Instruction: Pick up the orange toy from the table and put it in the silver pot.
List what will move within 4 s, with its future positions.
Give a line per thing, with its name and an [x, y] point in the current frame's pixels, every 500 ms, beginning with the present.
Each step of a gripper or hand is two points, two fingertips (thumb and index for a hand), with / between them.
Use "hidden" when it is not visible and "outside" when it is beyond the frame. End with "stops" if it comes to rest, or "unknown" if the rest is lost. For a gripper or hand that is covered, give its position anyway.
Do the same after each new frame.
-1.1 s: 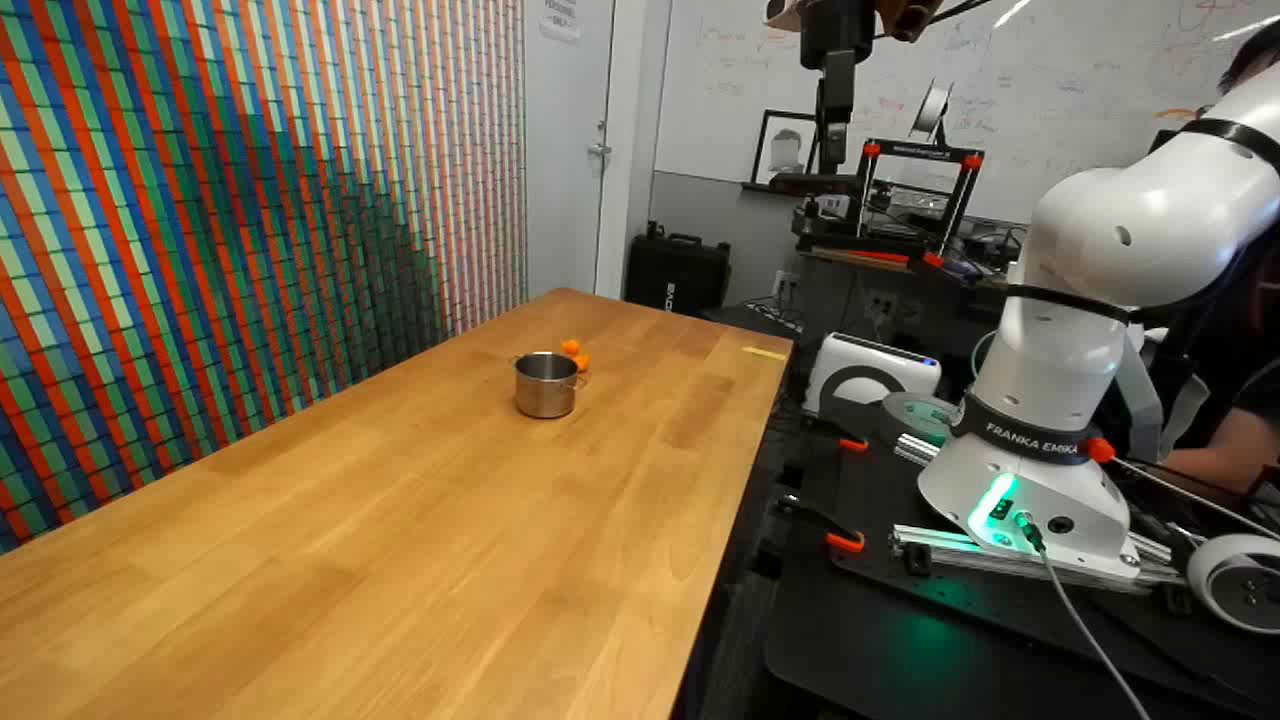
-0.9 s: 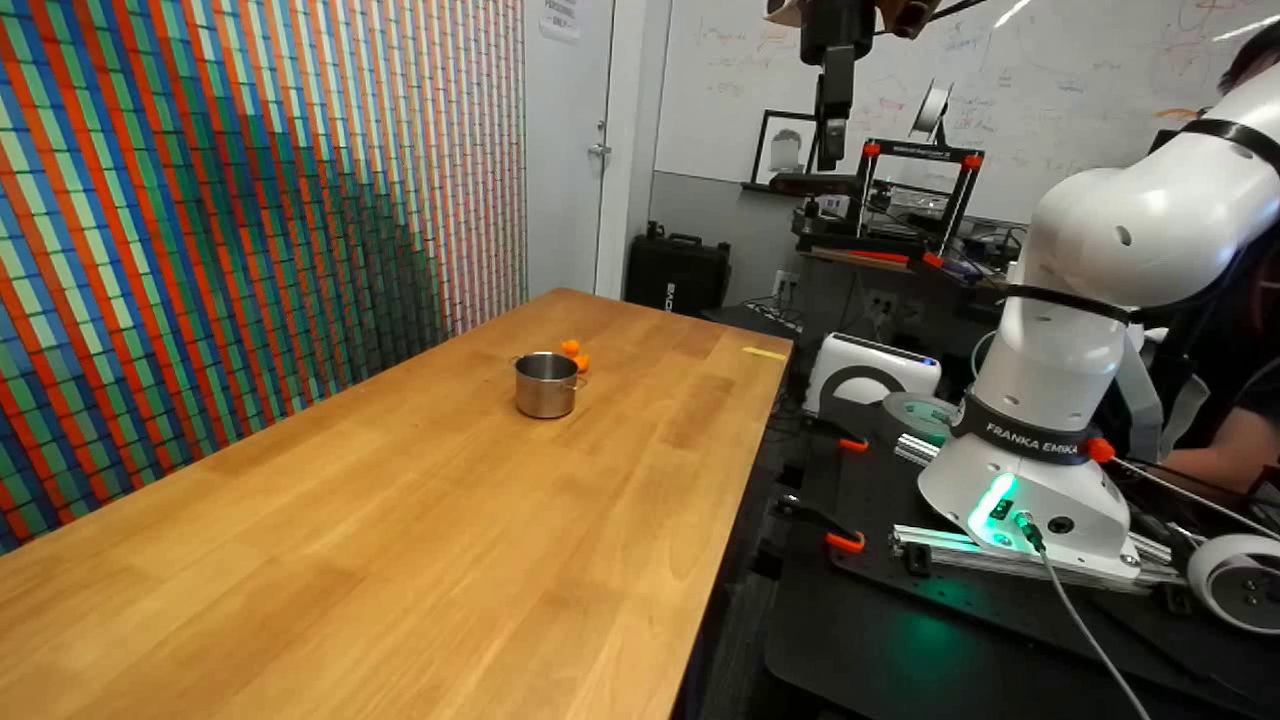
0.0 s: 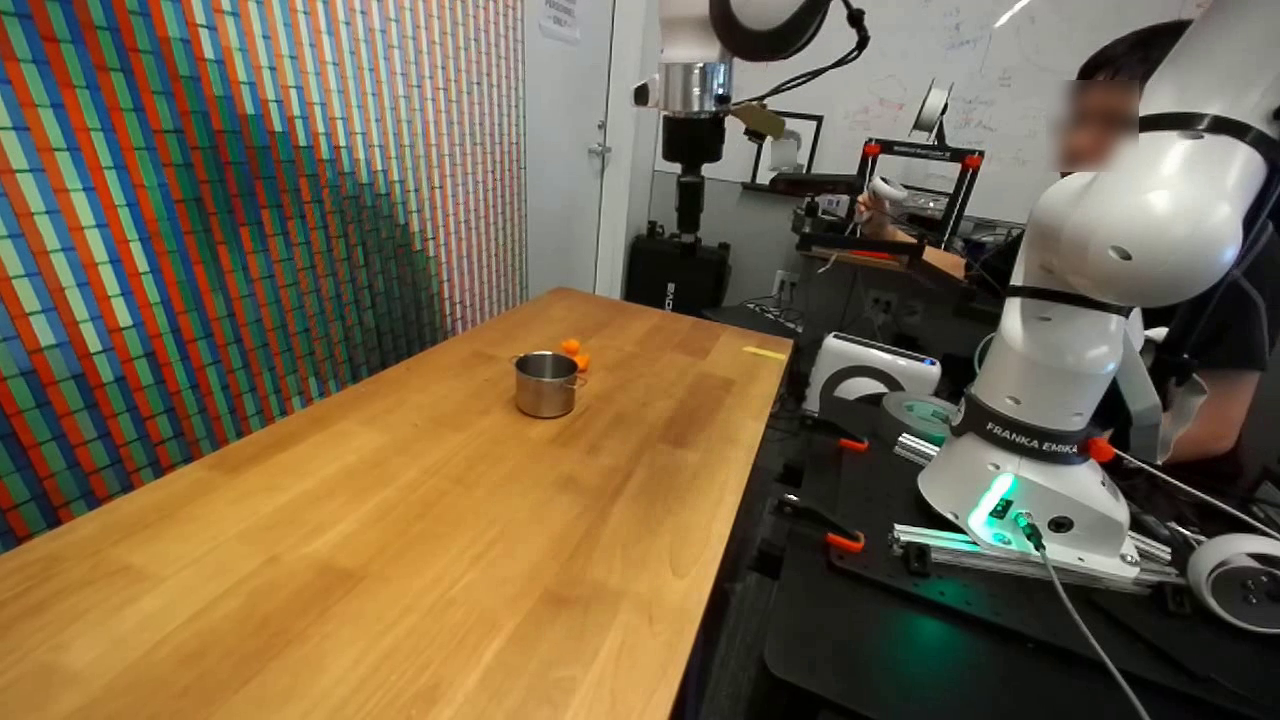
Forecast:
orange toy: [574, 358] [574, 358] [574, 358] [570, 360] [566, 361] [552, 353] [552, 313] hidden hidden
human hand: [872, 192]/[858, 200] [845, 220]/[831, 228] [824, 250]/[812, 258] [842, 236]/[830, 244] [861, 222]/[847, 230] [894, 187]/[878, 199] [894, 199]/[875, 210] [898, 191]/[881, 204] [922, 153]/[903, 170]
gripper: [686, 240]/[685, 260] [625, 273]/[616, 297] [606, 326]/[588, 350] [584, 351]/[568, 368] [575, 353]/[567, 362] [551, 349]/[545, 355] [555, 295]/[549, 299] [560, 319]/[553, 324] [560, 298]/[543, 313]

